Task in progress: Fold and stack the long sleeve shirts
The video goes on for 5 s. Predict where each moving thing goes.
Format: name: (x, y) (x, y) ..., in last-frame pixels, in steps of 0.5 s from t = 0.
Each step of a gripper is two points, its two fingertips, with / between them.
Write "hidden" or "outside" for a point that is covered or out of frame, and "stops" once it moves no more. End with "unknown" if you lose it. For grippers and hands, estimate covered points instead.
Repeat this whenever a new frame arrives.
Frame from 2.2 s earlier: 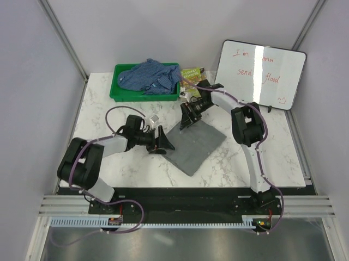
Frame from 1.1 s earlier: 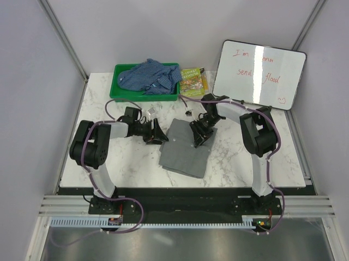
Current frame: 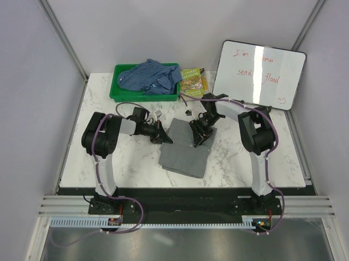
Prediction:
folded grey shirt: (188, 148) (157, 121) (148, 114) (162, 130) (172, 143) (169, 139) (177, 148) (184, 157) (183, 156) (181, 154) (181, 154)
robot's left gripper: (172, 142)/(172, 142) (148, 114)/(148, 114) (163, 141)/(163, 141) (186, 144)/(196, 154) (154, 120)/(166, 125) (154, 141)/(160, 144) (183, 161)/(185, 162) (167, 119)/(174, 120) (157, 130)/(163, 131) (157, 131)/(163, 133) (159, 128)/(165, 131)
robot's right gripper: (195, 146)/(199, 144) (208, 132)/(214, 131) (210, 138)/(216, 137) (213, 143)/(220, 144) (200, 145)/(207, 146) (185, 126)/(190, 122) (210, 131)/(217, 130) (211, 141)/(217, 139) (206, 142)/(206, 142) (208, 130)/(210, 126) (210, 135)/(212, 134)

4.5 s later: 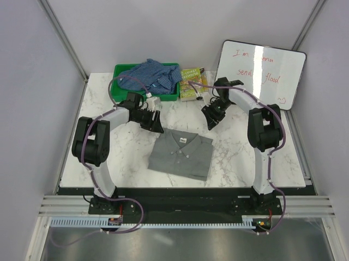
folded grey shirt: (181, 154) (181, 154) (180, 153) (179, 152) (179, 152) (179, 152) (179, 152) (178, 149) (178, 146) stops
robot's left gripper: (157, 130)/(163, 132) (159, 128)/(165, 132) (162, 130)/(162, 130) (150, 132)/(155, 133) (151, 138)/(155, 142) (153, 141)/(156, 146) (154, 145)/(154, 145) (154, 137)/(154, 137) (152, 131)/(154, 134) (167, 150)/(174, 154) (163, 158)/(171, 154)
robot's right gripper: (209, 130)/(211, 127) (210, 135)/(211, 134) (209, 127)/(209, 127) (209, 123)/(211, 121) (199, 132)/(202, 129) (199, 140)/(201, 137) (200, 139)/(200, 139) (200, 135)/(200, 135) (201, 131)/(206, 126) (185, 137)/(191, 137) (181, 153)/(187, 159)

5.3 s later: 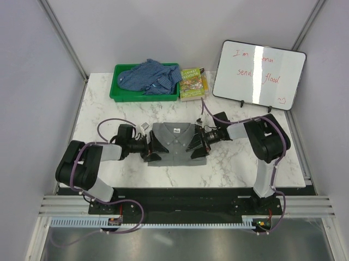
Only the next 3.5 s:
folded grey shirt: (177, 145) (177, 145) (166, 142) (125, 132) (107, 129) (99, 127) stops
robot's left gripper: (161, 158)/(168, 152) (162, 127)/(176, 132) (172, 143)/(185, 153) (119, 132)/(132, 139) (100, 130)/(111, 139) (95, 129)/(107, 136) (81, 62)/(98, 75) (145, 100)/(159, 110)
robot's right gripper: (187, 151)/(192, 157) (197, 133)/(206, 131) (207, 127)/(218, 127) (210, 125)/(222, 125) (212, 125)/(223, 125) (212, 125)/(223, 125) (215, 102)/(227, 98) (222, 114)/(236, 109)

